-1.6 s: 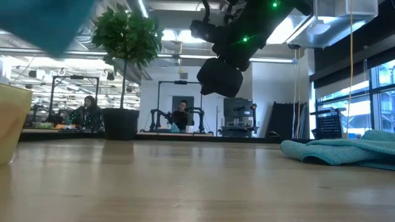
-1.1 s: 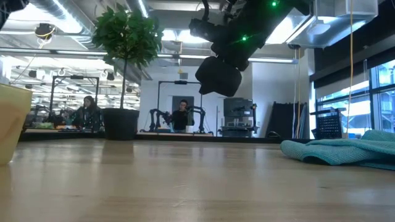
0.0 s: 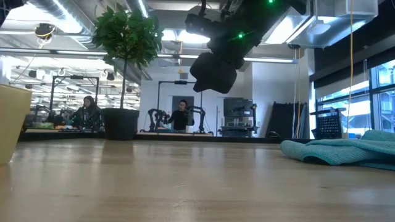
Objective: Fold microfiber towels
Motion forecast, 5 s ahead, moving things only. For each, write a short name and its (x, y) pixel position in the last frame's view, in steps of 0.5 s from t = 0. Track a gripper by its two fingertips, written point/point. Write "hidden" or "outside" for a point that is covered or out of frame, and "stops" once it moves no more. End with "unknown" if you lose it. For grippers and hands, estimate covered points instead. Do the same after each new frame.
teal microfiber towel: (351, 151) (351, 151) (351, 151) (351, 151) (351, 151) (351, 151) (351, 151) (351, 152) (346, 150) (338, 145) (337, 150)
robot's right gripper: (196, 90)/(203, 79) (195, 91)/(202, 80) (190, 89)/(197, 79) (192, 60)/(195, 58) (257, 93)/(257, 96) (308, 117)/(302, 121) (320, 133)/(315, 136) (325, 146)/(320, 147) (324, 151)/(323, 151) (307, 131)/(305, 131) (301, 127)/(298, 128)

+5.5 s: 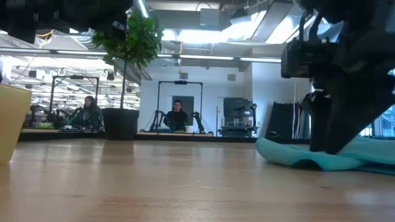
teal microfiber towel: (336, 155) (336, 154) (338, 153) (340, 153) (340, 153) (344, 154) (339, 148) (323, 142) (306, 144) (308, 144) (306, 141)
robot's left gripper: (130, 1)/outside (130, 1)/(128, 0) (137, 2)/(136, 0) (139, 6)/(137, 4) (139, 7)/(137, 6) (138, 9)/(137, 8) (138, 9)/(136, 8) (161, 40)/(153, 35) (212, 74)/(208, 71) (240, 100)/(240, 99) (256, 118)/(258, 118)
robot's right gripper: (326, 152)/(312, 154) (358, 111)/(331, 125) outside outside outside outside outside (301, 100)/(301, 100) (283, 97)/(283, 97) (284, 95)/(284, 95) (278, 84)/(278, 84)

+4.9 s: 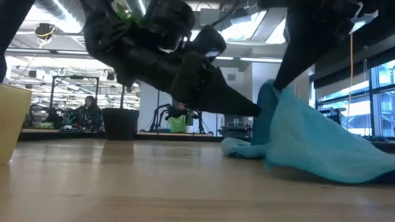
teal microfiber towel: (307, 142) (301, 138) (297, 134) (299, 128) (259, 121) (212, 121) (211, 122) stops
robot's left gripper: (256, 110)/(257, 110) (248, 129)/(251, 133) (248, 129)/(248, 131) (235, 87)/(235, 87) (218, 46)/(218, 46) (208, 56)/(208, 56) (207, 57)/(207, 57) (206, 59)/(206, 59) stops
robot's right gripper: (279, 89)/(279, 89) (274, 75)/(274, 75) (285, 76)/(285, 76) (308, 88)/(308, 88) (291, 85)/(293, 81) (281, 88)/(285, 85) (274, 112)/(274, 121) (272, 133)/(273, 142) (269, 134)/(271, 144) (272, 137)/(272, 142) (270, 131)/(270, 133)

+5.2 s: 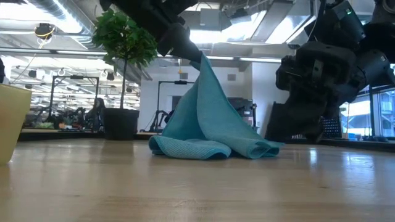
teal microfiber towel: (209, 123) (208, 124) (206, 124) (205, 121) (205, 106) (204, 91) (199, 87) (193, 91) (187, 97) (186, 112) (185, 126)
robot's left gripper: (204, 61)/(204, 61) (204, 62)/(204, 62) (204, 62)/(204, 62) (203, 63)/(203, 63) (196, 46)/(196, 46) (182, 24)/(182, 24) (172, 14)/(172, 14) (143, 46)/(143, 46) (93, 55)/(93, 55) (66, 68)/(66, 68) (125, 91)/(125, 91)
robot's right gripper: (269, 129)/(269, 135) (275, 136)/(277, 146) (263, 140)/(264, 149) (260, 148)/(260, 153) (252, 84)/(252, 85) (237, 30)/(237, 30) (245, 15)/(245, 15) (252, 45)/(252, 45) (283, 45)/(283, 45) (280, 97)/(280, 97) (258, 111)/(258, 111)

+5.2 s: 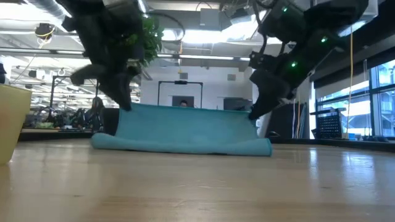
teal microfiber towel: (185, 133) (184, 136) (183, 144) (183, 145) (183, 146) (187, 145) (193, 145) (197, 145) (201, 144) stops
robot's left gripper: (129, 109)/(129, 109) (136, 115)/(136, 115) (141, 117)/(139, 119) (152, 107)/(149, 108) (142, 111)/(137, 111) (135, 120)/(130, 121) (137, 120)/(133, 121) (147, 116)/(145, 117) (148, 114)/(145, 115) (147, 114)/(145, 114) (145, 131)/(145, 131)
robot's right gripper: (251, 119)/(251, 119) (249, 125)/(249, 125) (253, 137)/(256, 136) (233, 126)/(237, 125) (239, 142)/(240, 142) (242, 142)/(242, 141) (233, 126)/(233, 126) (254, 138)/(254, 138) (265, 146)/(265, 146) (234, 116)/(234, 116) (246, 139)/(247, 139)

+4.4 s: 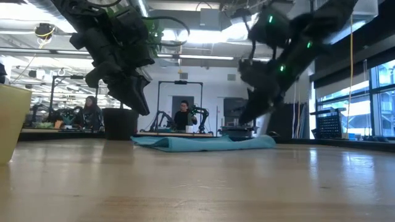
teal microfiber towel: (203, 144) (203, 144) (204, 144) (197, 146) (197, 146) (197, 146) (197, 146) (197, 146) (198, 146) (197, 145) (193, 142)
robot's left gripper: (147, 114)/(145, 114) (148, 120)/(147, 120) (152, 145)/(152, 145) (162, 140)/(161, 140) (148, 122)/(145, 122) (150, 129)/(137, 139) (153, 137)/(139, 146) (154, 141)/(141, 151) (148, 145)/(148, 146) (151, 131)/(151, 131) (152, 116)/(152, 116)
robot's right gripper: (241, 126)/(241, 126) (233, 133)/(233, 132) (257, 144)/(258, 144) (254, 138)/(254, 138) (250, 124)/(250, 123) (247, 118)/(247, 117) stops

